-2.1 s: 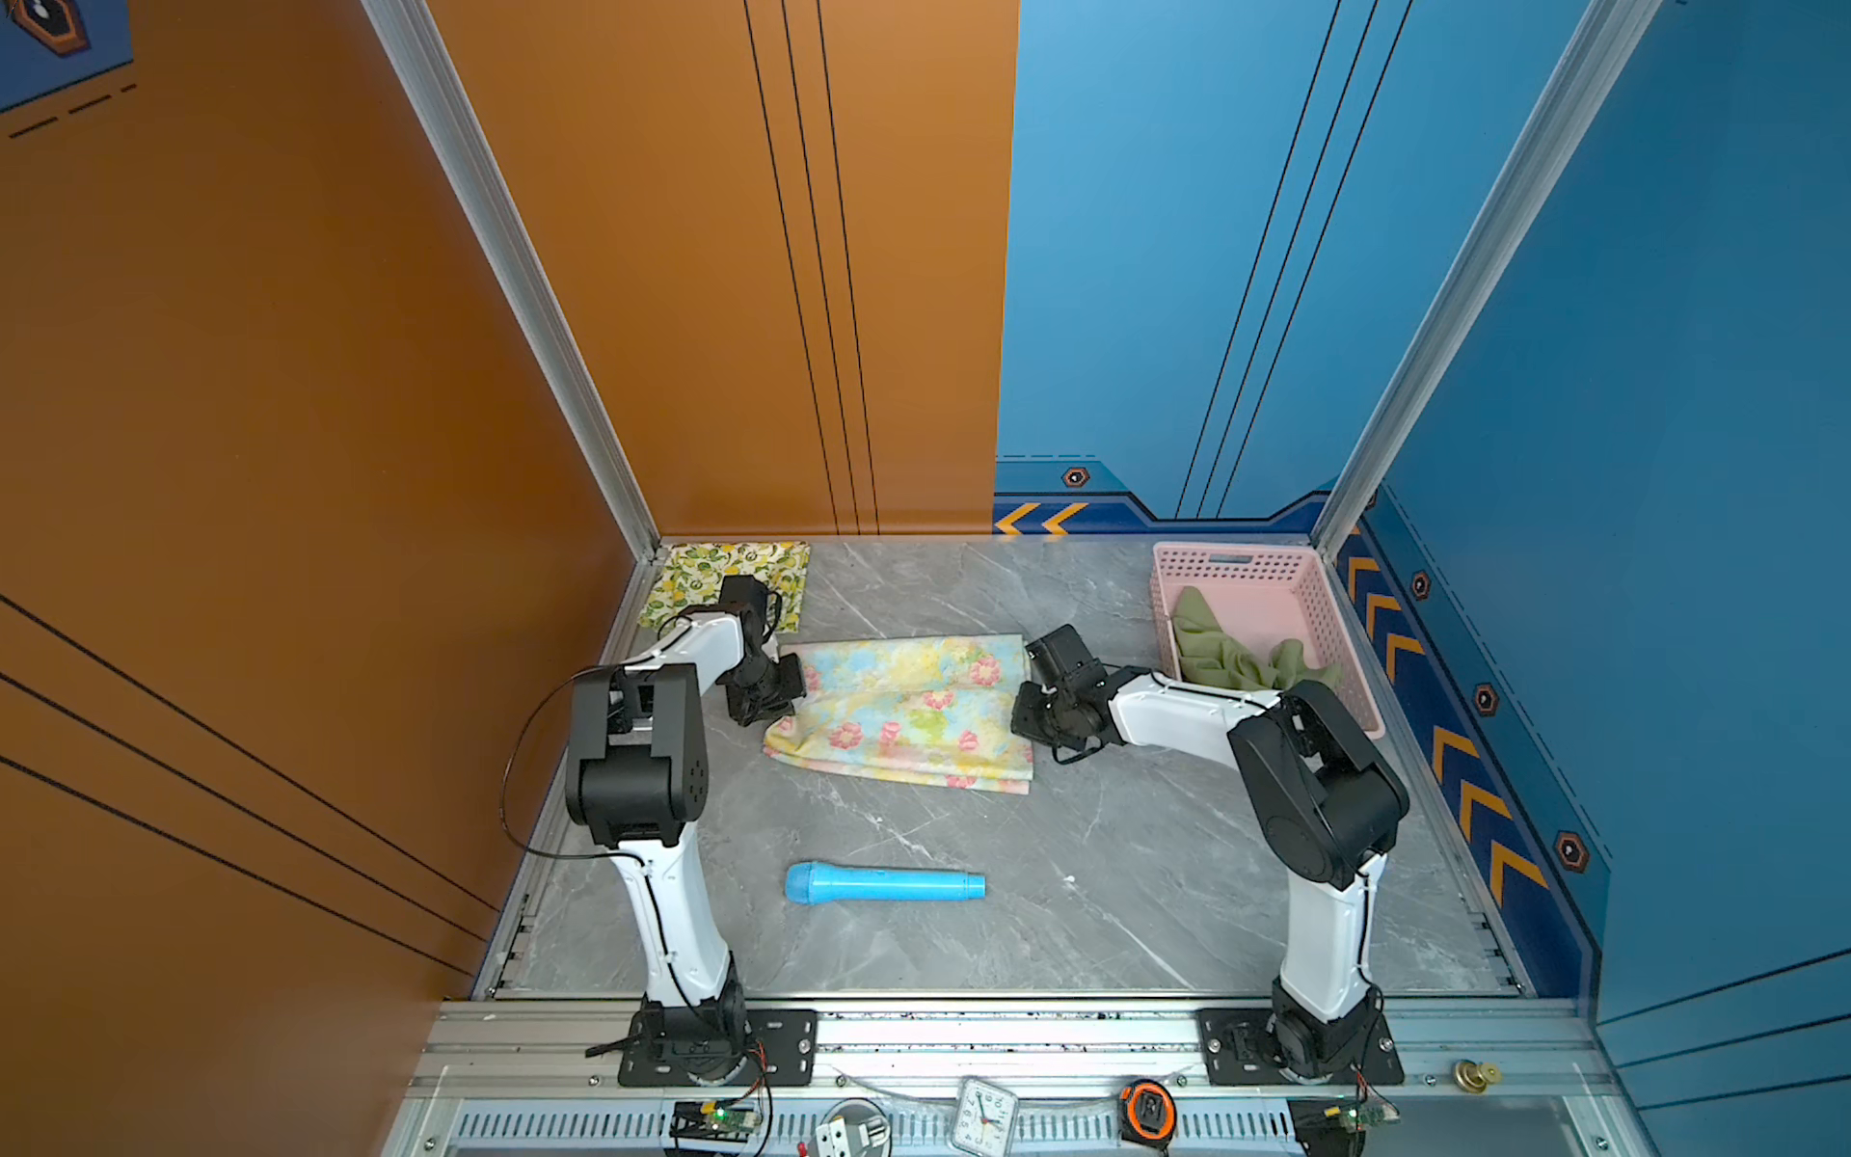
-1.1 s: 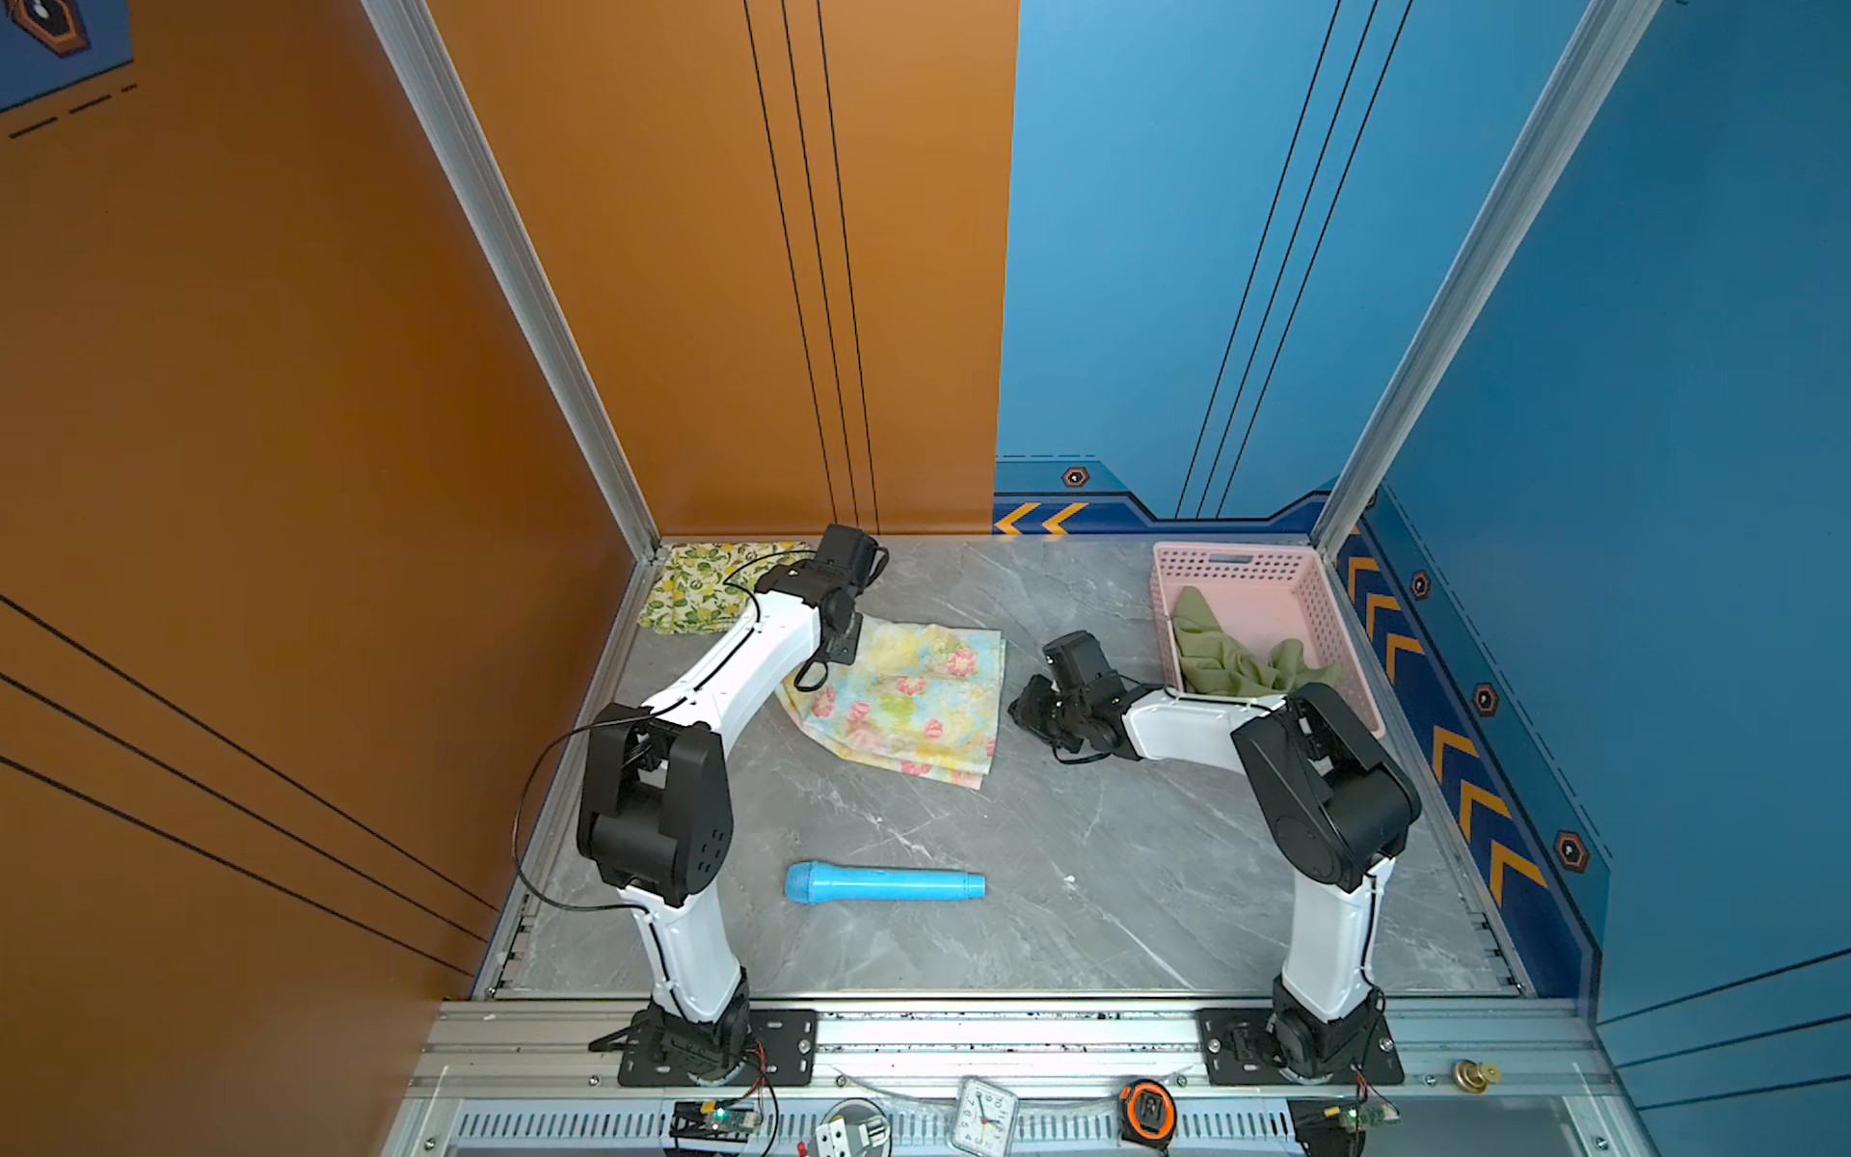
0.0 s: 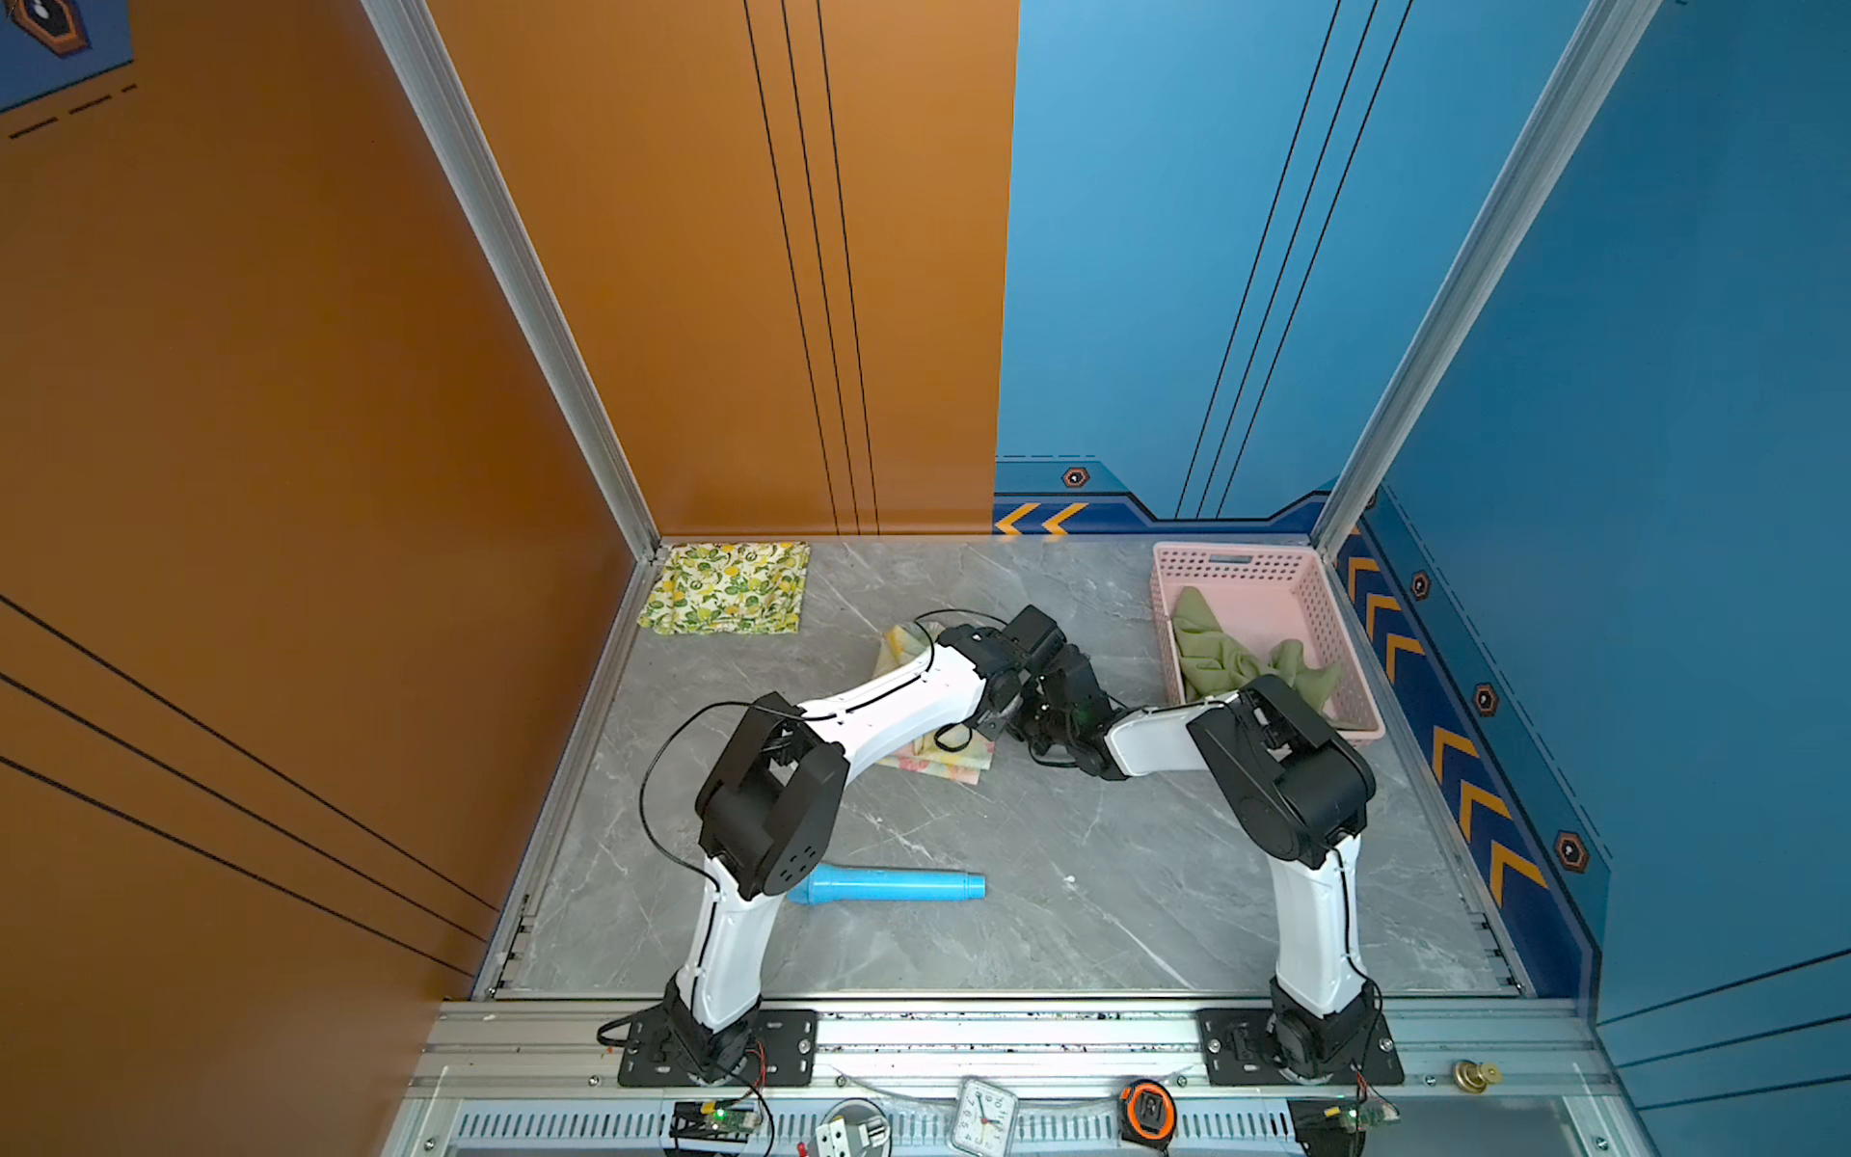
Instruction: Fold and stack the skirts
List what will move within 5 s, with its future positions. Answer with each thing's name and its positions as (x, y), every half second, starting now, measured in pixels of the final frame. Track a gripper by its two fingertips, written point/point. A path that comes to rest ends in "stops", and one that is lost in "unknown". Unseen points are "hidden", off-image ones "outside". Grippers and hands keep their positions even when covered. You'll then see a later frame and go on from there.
robot's left gripper: (962, 698)/(963, 699) (968, 656)/(1012, 681) (849, 648)/(896, 645) (850, 671)/(888, 650) (868, 638)/(896, 616) (898, 610)/(899, 610) (889, 624)/(912, 615) (857, 632)/(885, 615) (874, 644)/(898, 629) (911, 626)/(913, 625) (915, 639)/(953, 641)

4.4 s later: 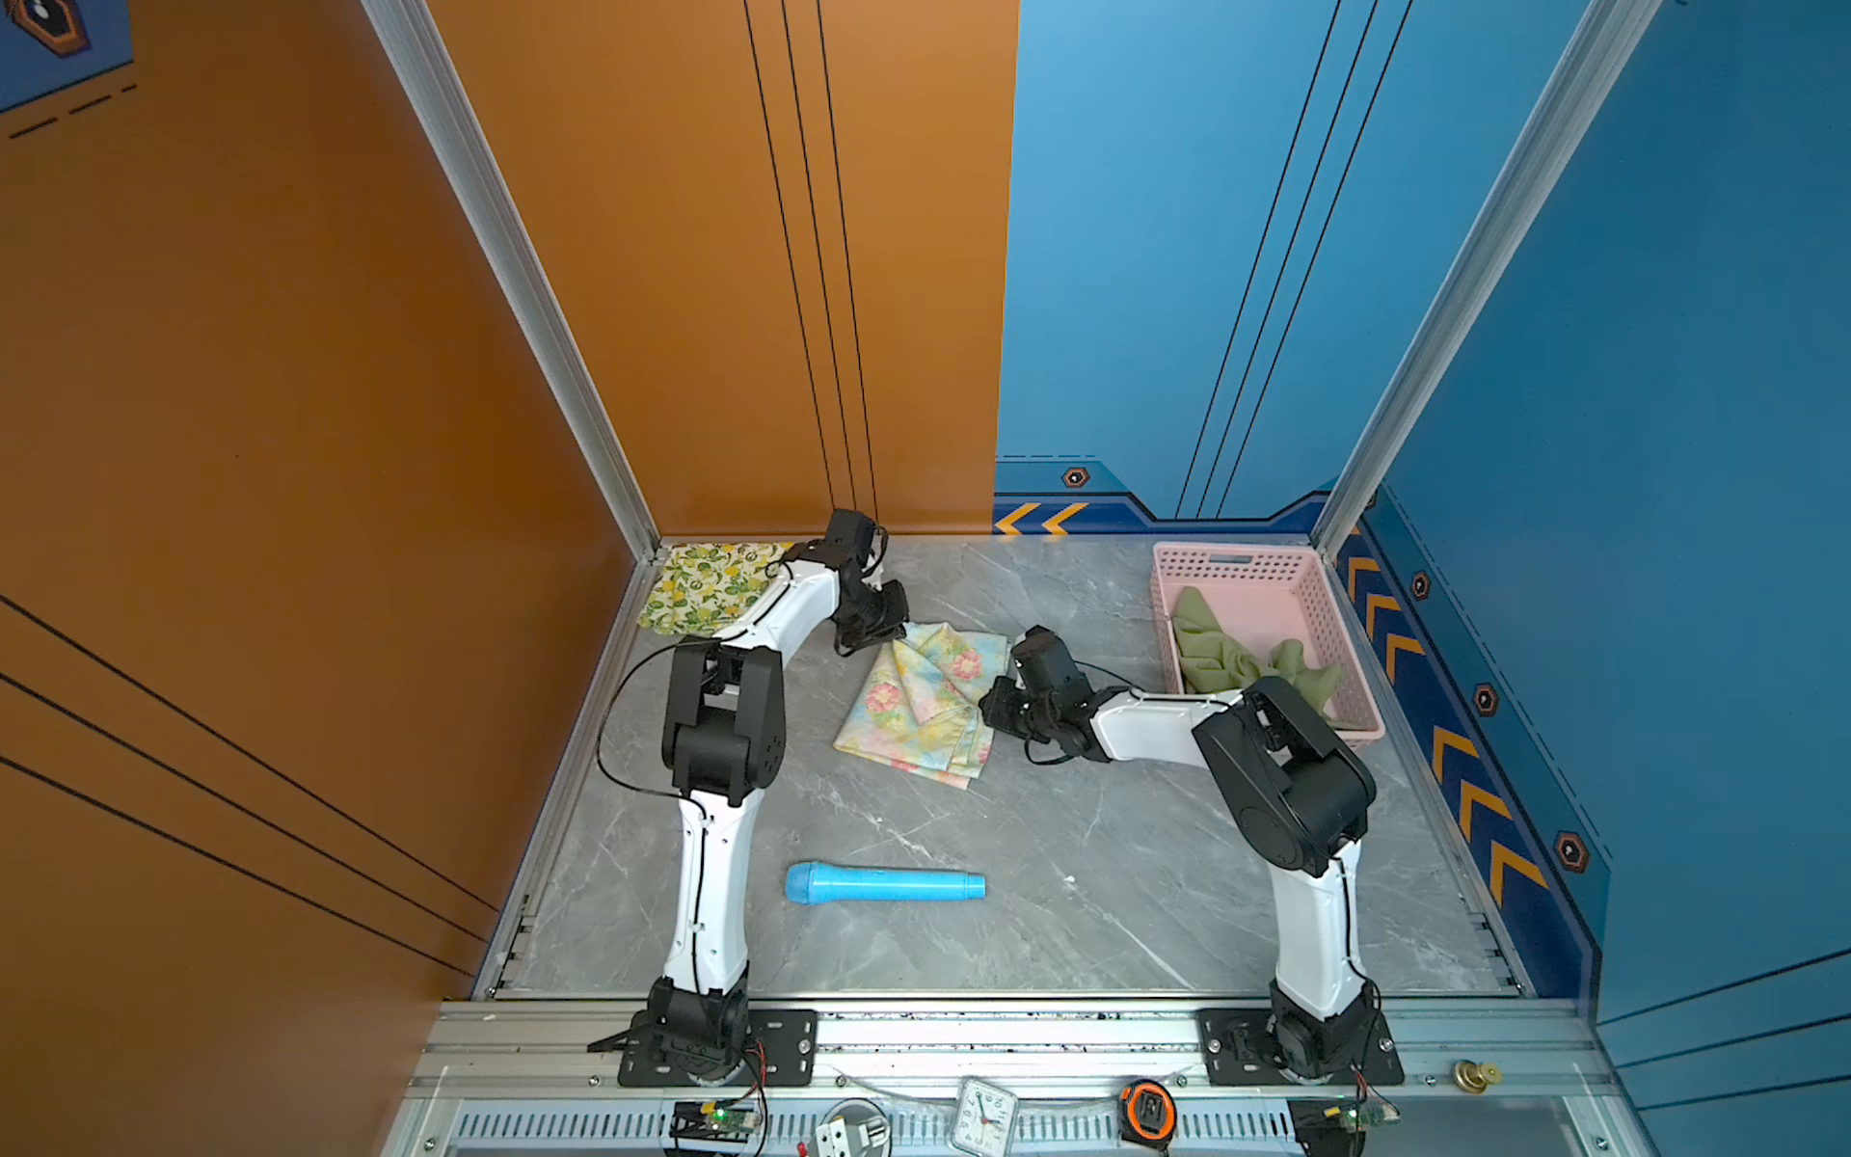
pastel floral skirt: (925, 703) (931, 703) (929, 699) (928, 698) (928, 700) (928, 700) (934, 698) (939, 701) (947, 705) (946, 703) (986, 713)
robot's left gripper: (905, 634)/(906, 633) (913, 633)/(945, 634) (909, 602)/(955, 591) (838, 672)/(871, 658) (870, 693)/(895, 688) (875, 692)/(877, 692) (874, 692)/(881, 691) (875, 692)/(885, 690) (877, 689)/(885, 688) (873, 687)/(908, 681) (935, 697)/(975, 707)
robot's right gripper: (980, 706)/(990, 710) (987, 703)/(1015, 710) (984, 706)/(1025, 706) (920, 663)/(964, 650) (917, 669)/(963, 655) (938, 666)/(986, 655) (1038, 637)/(1087, 636) (914, 607)/(960, 596) (952, 617)/(996, 608) (1031, 598)/(1078, 598) (1062, 651)/(1099, 667)

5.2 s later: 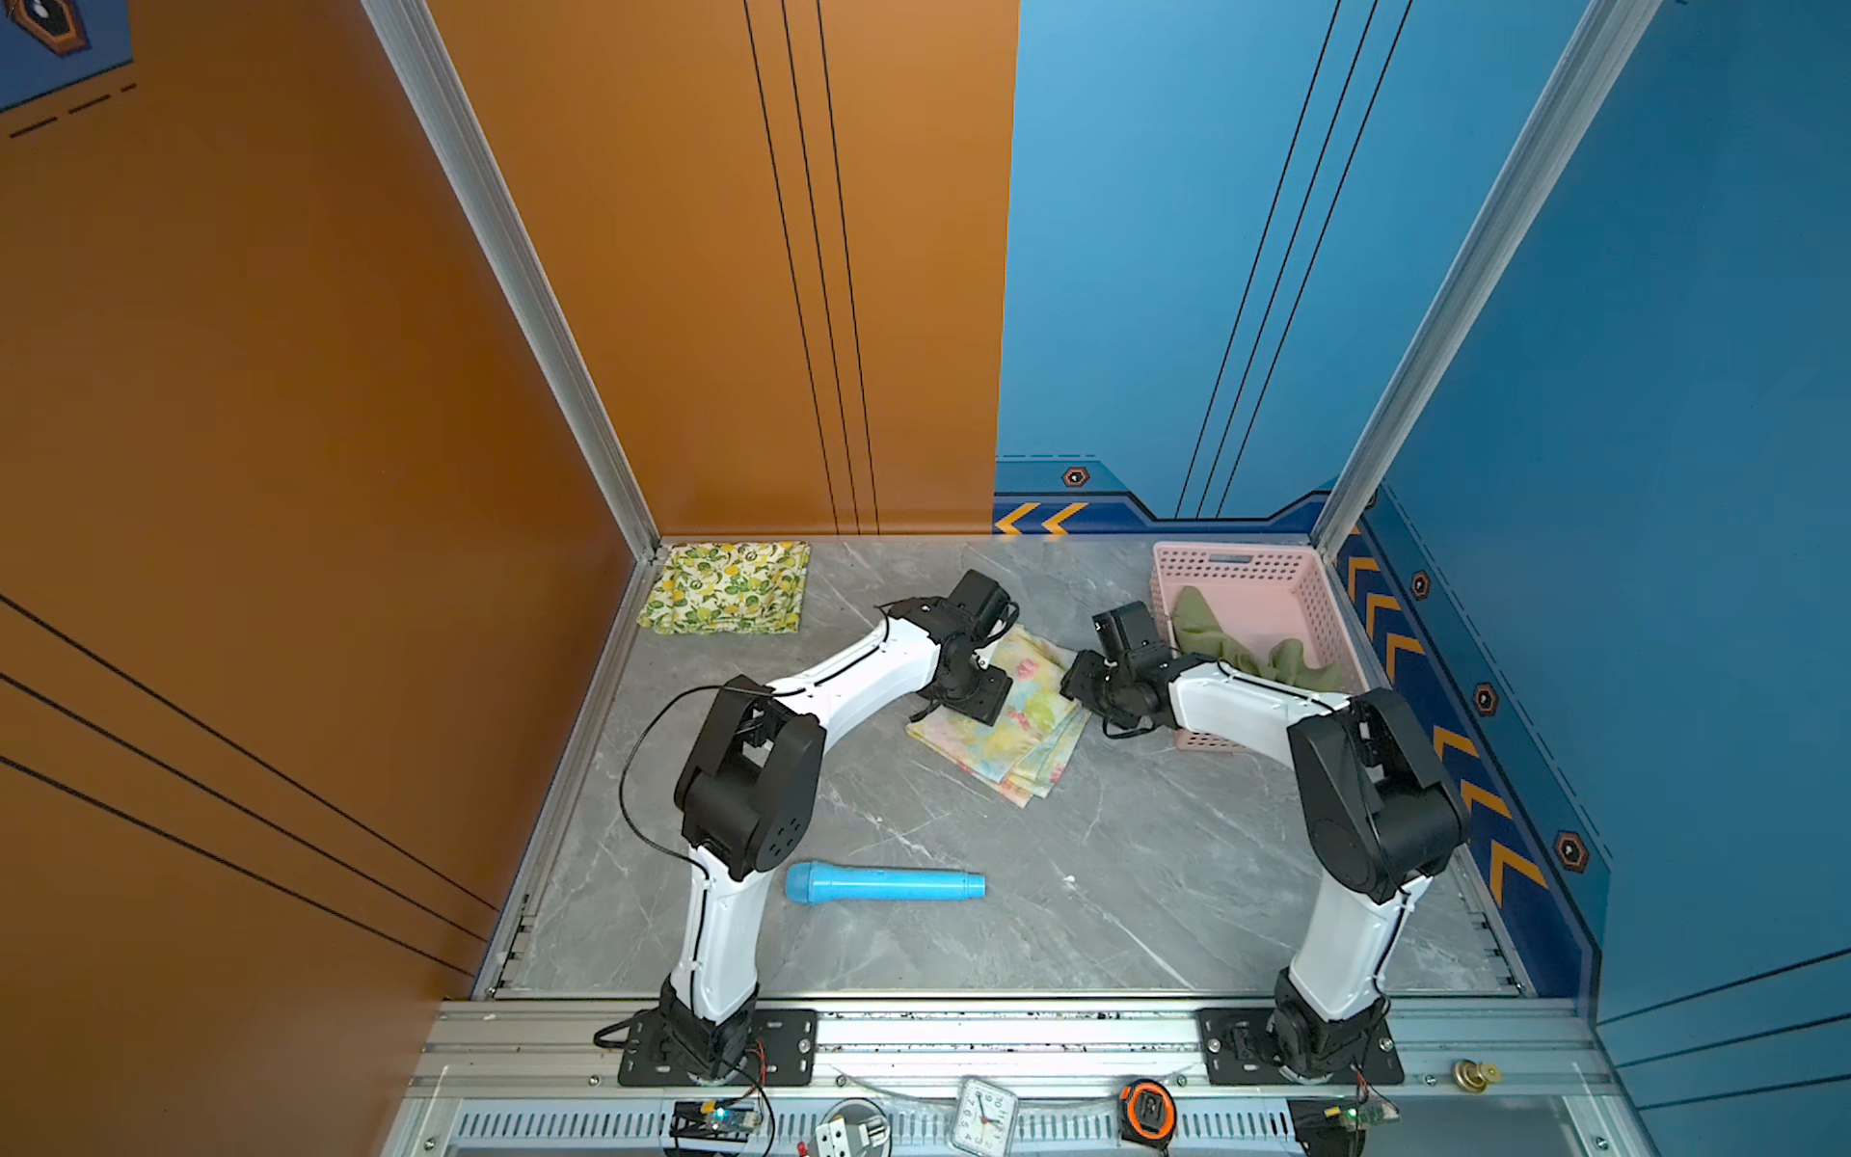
pastel floral skirt: (1006, 717) (980, 705) (967, 705) (957, 707) stops
robot's left gripper: (954, 693)/(994, 710) (896, 691)/(939, 701) (882, 681)/(927, 688) (956, 694)/(998, 711) (965, 701)/(993, 711) (977, 700)/(977, 700) (974, 665)/(975, 665) (987, 667)/(987, 667) (998, 685)/(998, 685) stops
robot's right gripper: (1063, 682)/(1096, 701) (1019, 674)/(1050, 689) (993, 645)/(1033, 661) (1045, 667)/(1073, 681) (1022, 685)/(1048, 697) (1019, 685)/(1038, 696) (1011, 688)/(1019, 694) stops

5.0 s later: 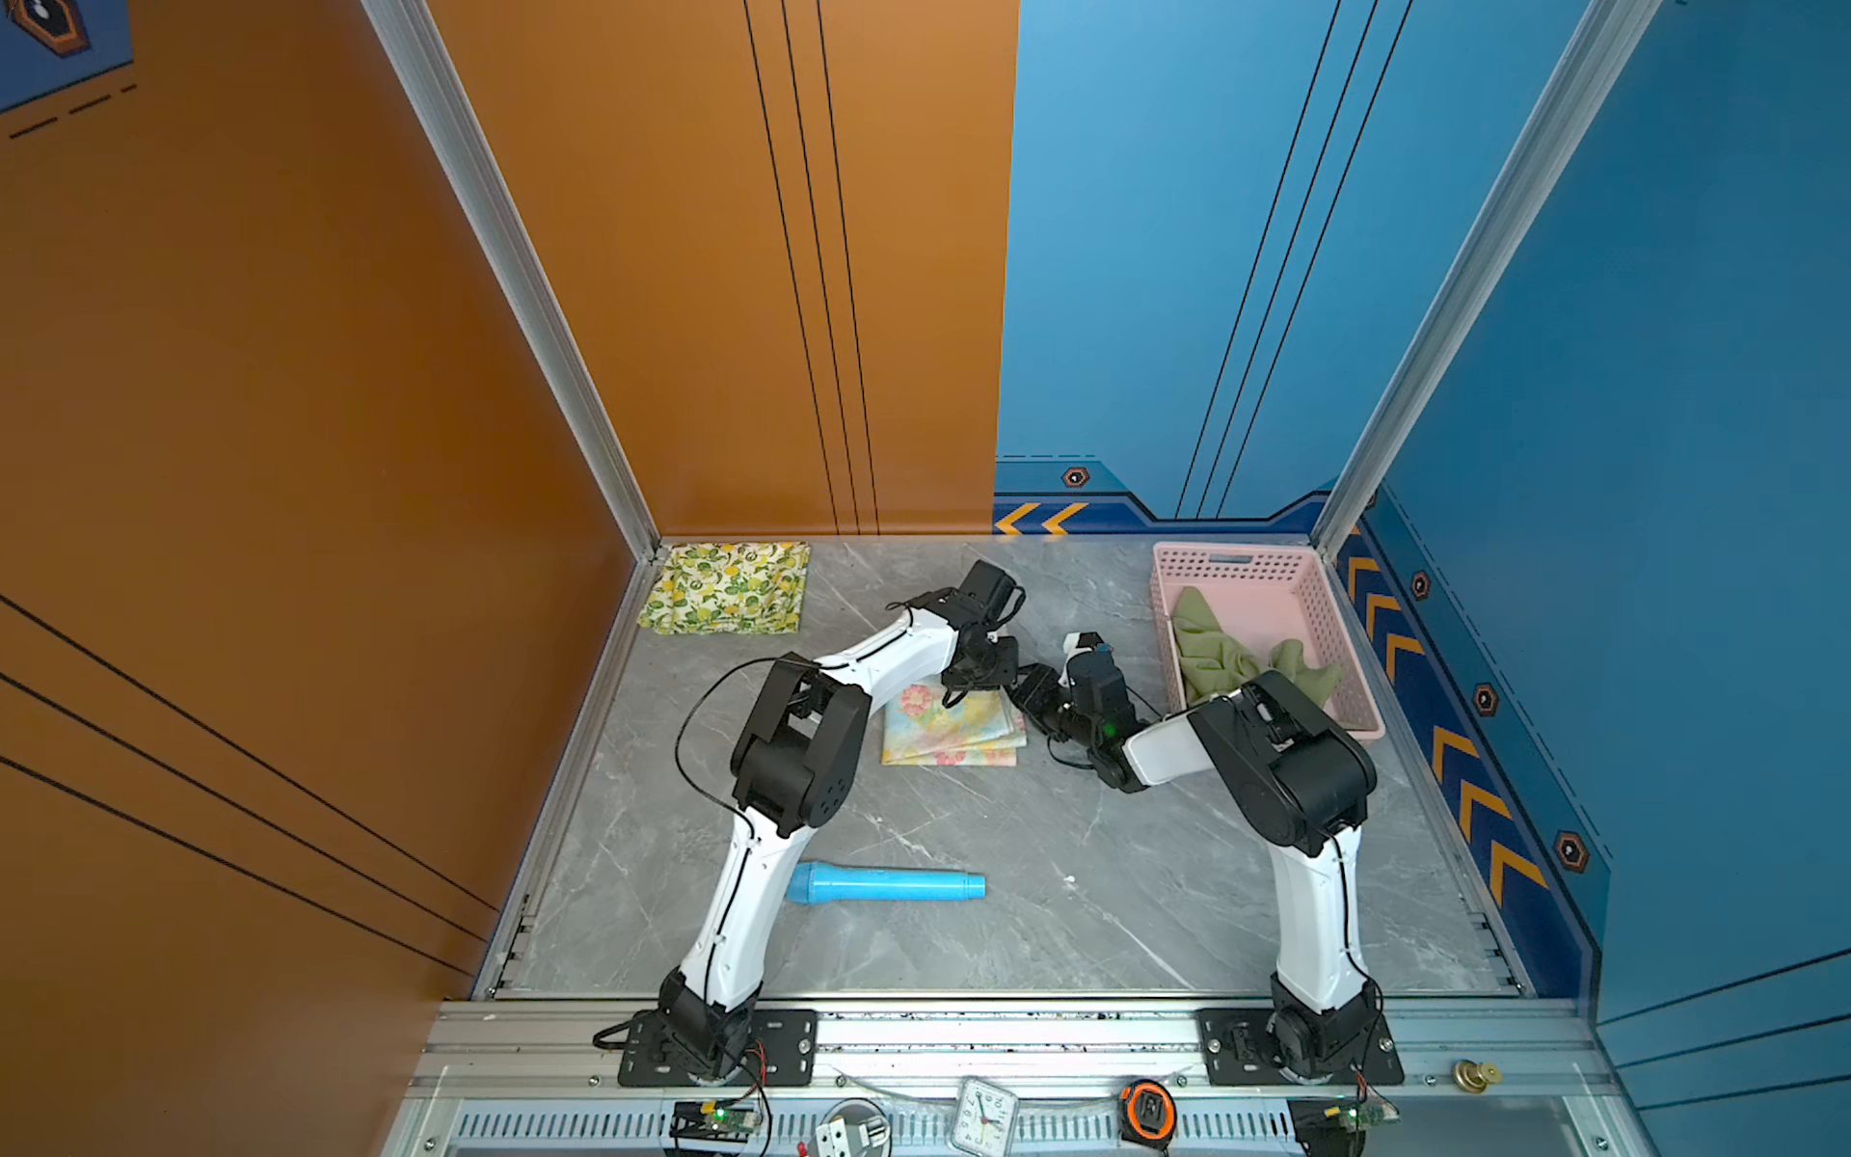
robot's left gripper: (1001, 680)/(1002, 680) (1002, 679)/(1002, 679) (1007, 671)/(1007, 671) (1009, 670)/(1009, 670) (1016, 671)/(1016, 671) (977, 655)/(1010, 650) (978, 637)/(1007, 636) (964, 658)/(994, 659) (953, 674)/(984, 672) (944, 696)/(976, 693) (946, 646)/(976, 642)
robot's right gripper: (1000, 679)/(1014, 694) (1002, 689)/(1018, 702) (1008, 699)/(1021, 713) (1001, 699)/(1016, 713) (995, 707)/(996, 708) (999, 719)/(1000, 720) (1021, 747)/(1022, 747) (1038, 739)/(1040, 739) stops

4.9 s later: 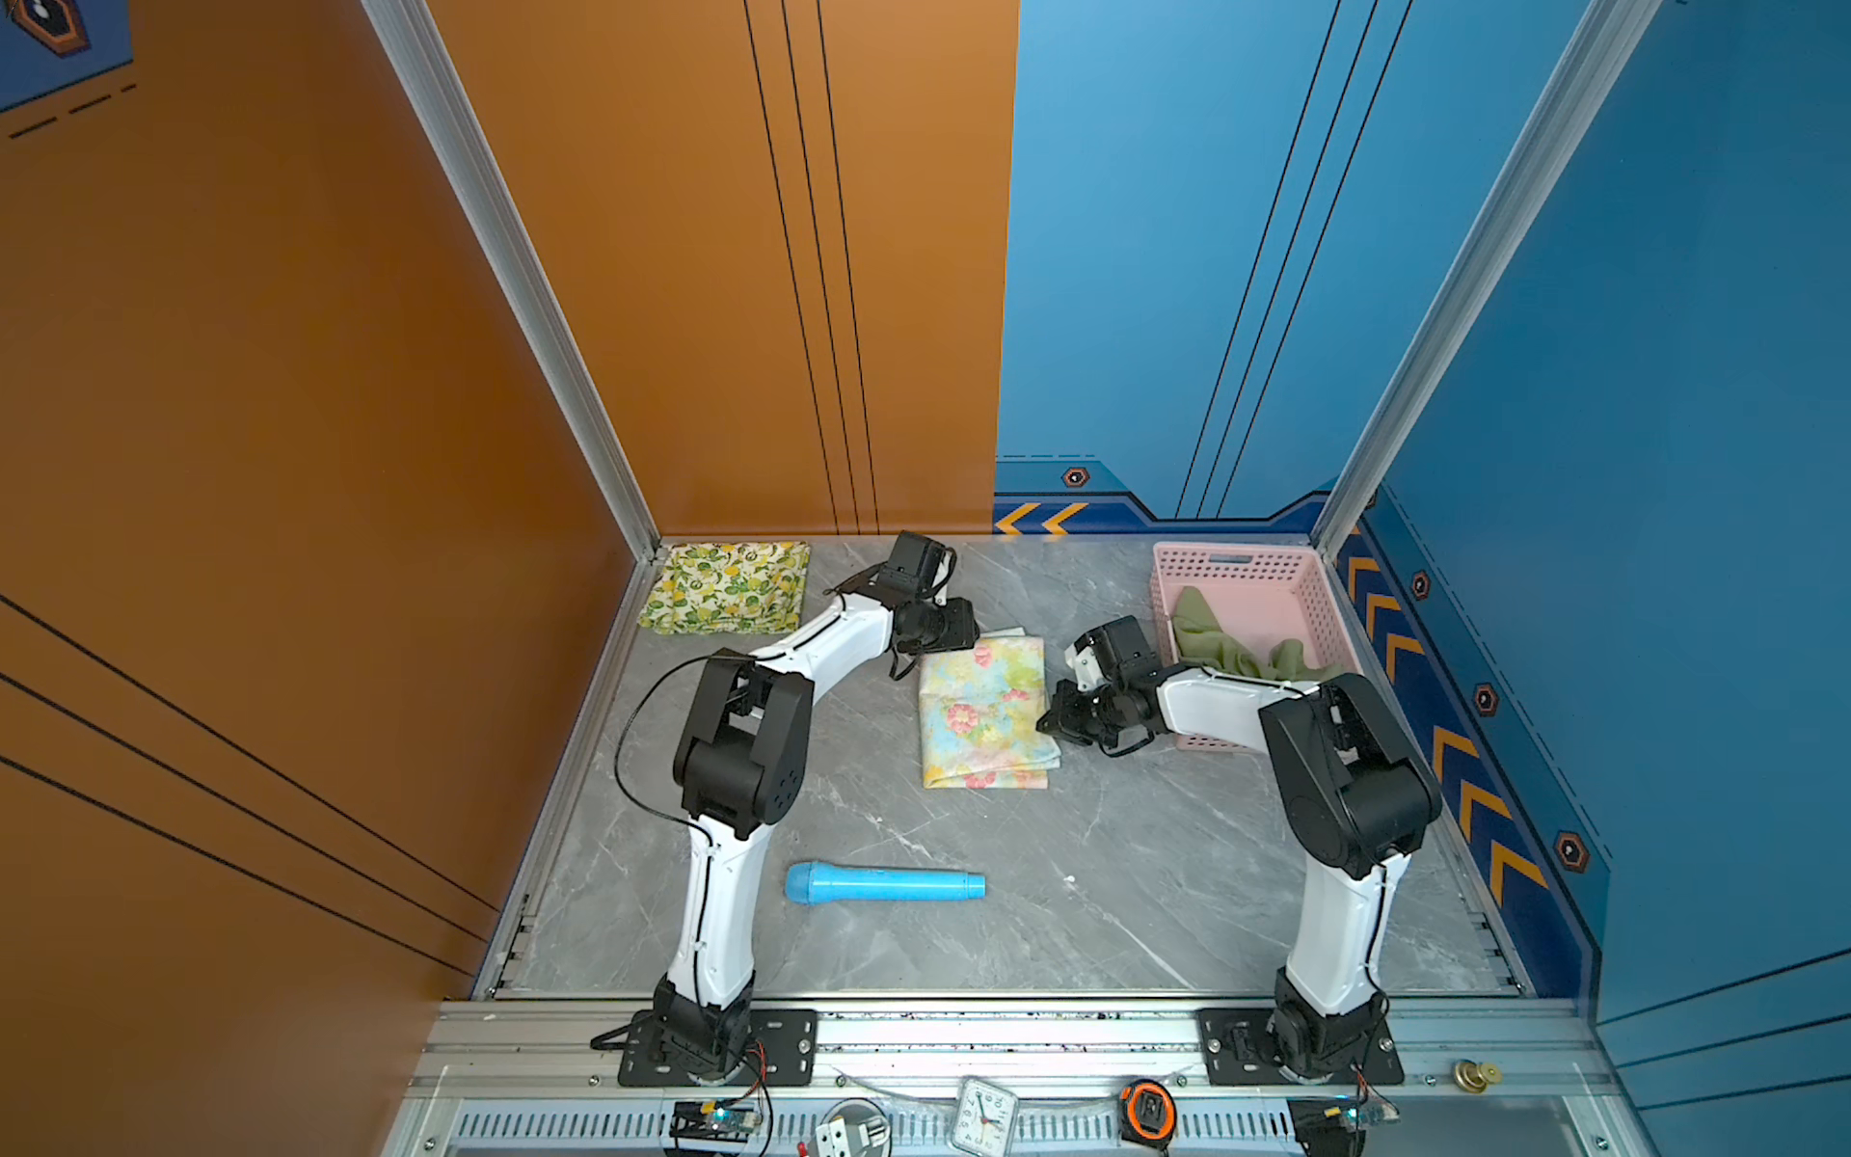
pastel floral skirt: (986, 712) (983, 703) (983, 694) (983, 694) (983, 694) (982, 693) (978, 695) (974, 697) (959, 664) (892, 582) (810, 544)
robot's left gripper: (948, 639)/(979, 634) (930, 641)/(963, 636) (940, 729)/(975, 728) (915, 705)/(955, 699) (903, 667)/(940, 654) (937, 664)/(966, 651) (929, 677)/(955, 662) (934, 681)/(956, 667) (950, 637)/(951, 636) (877, 537)/(879, 535) (791, 512)/(793, 510)
robot's right gripper: (1042, 728)/(1043, 729) (1039, 718)/(1041, 719) (1039, 715)/(1040, 716) (1038, 716)/(1039, 716) (1037, 715)/(1038, 716) (1034, 716)/(1036, 716) (1028, 713)/(1029, 714) (1025, 712)/(1025, 712) (1012, 706)/(1027, 713) (1003, 680)/(1046, 697) (999, 663)/(1042, 681)

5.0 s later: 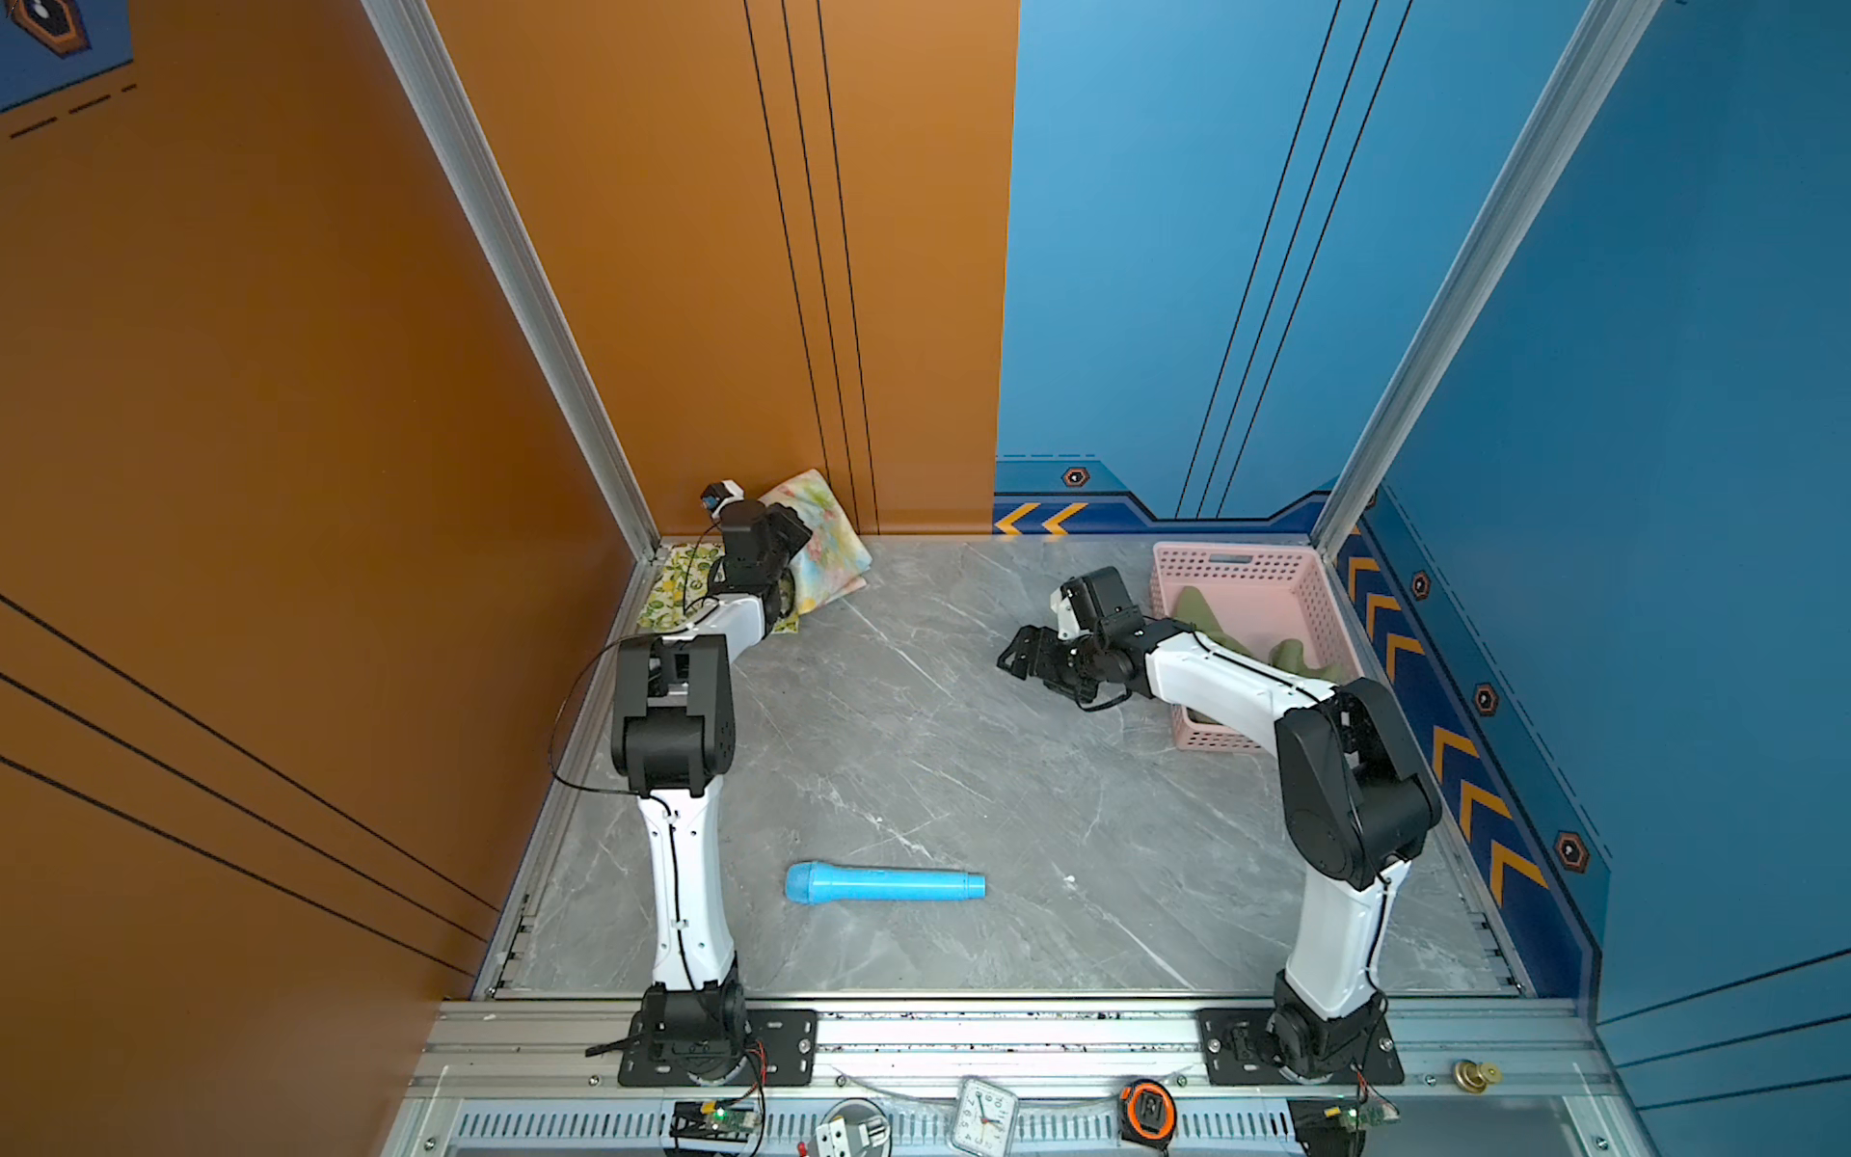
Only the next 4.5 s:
pastel floral skirt: (810, 544) (780, 555) (750, 567) (726, 577) stops
olive green skirt: (1249, 671) (1249, 671) (1249, 671) (1249, 671) (1249, 671) (1249, 671) (1249, 671) (1263, 655) (1231, 588) (1071, 574)
robot's left gripper: (791, 512)/(793, 510) (736, 493)/(738, 490) (701, 565)/(702, 563) (664, 600)/(698, 551) (660, 654)/(708, 613) (818, 578)/(885, 578) (925, 632)/(984, 657) (904, 613)/(966, 628) (874, 599)/(933, 598) (826, 587)/(878, 568)
robot's right gripper: (999, 663)/(1042, 681) (992, 667)/(1035, 683) (987, 662)/(1030, 678) (987, 663)/(1031, 678) (1040, 624)/(1093, 640) (1215, 593)/(1276, 619) (1204, 646)/(1251, 661) (1254, 614)/(1255, 614) (1270, 464)/(1271, 464) (1139, 355)/(1140, 355)

